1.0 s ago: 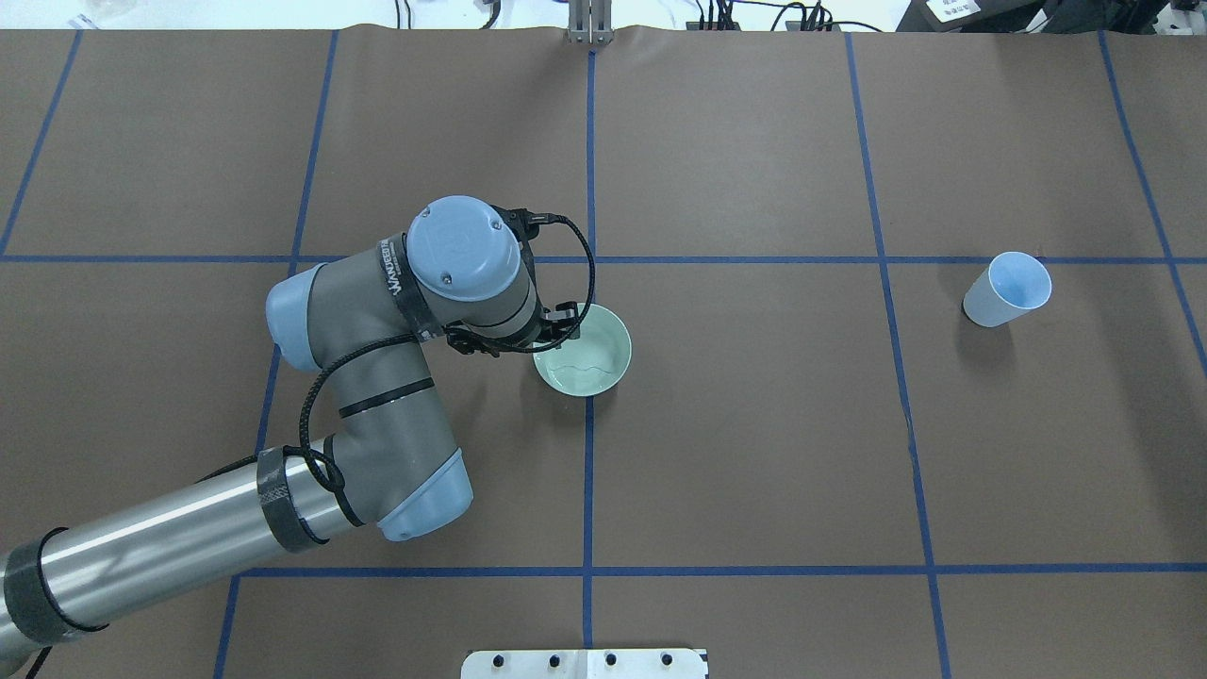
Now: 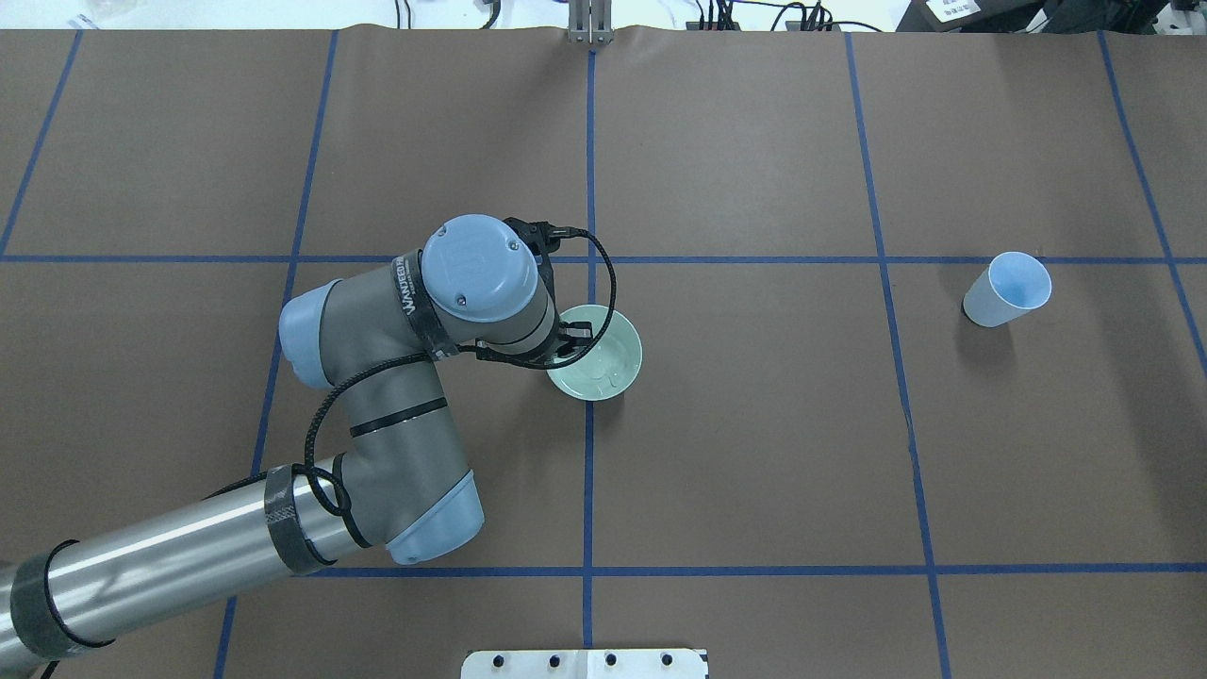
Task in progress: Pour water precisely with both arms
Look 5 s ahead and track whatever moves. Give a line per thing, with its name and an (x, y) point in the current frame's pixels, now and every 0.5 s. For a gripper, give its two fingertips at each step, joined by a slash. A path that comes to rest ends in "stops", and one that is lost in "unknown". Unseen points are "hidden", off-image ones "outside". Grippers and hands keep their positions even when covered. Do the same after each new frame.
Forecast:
pale green bowl: (594, 353) (513, 321) (383, 302) (253, 305) (182, 318) (165, 325) stops
robot's left gripper: (548, 357)/(549, 356) (494, 320)/(495, 320) (339, 290)/(340, 290) (202, 287)/(203, 287) (146, 303)/(147, 304) (128, 303)/(131, 305) (100, 285)/(124, 298) outside/(45, 241) outside outside outside

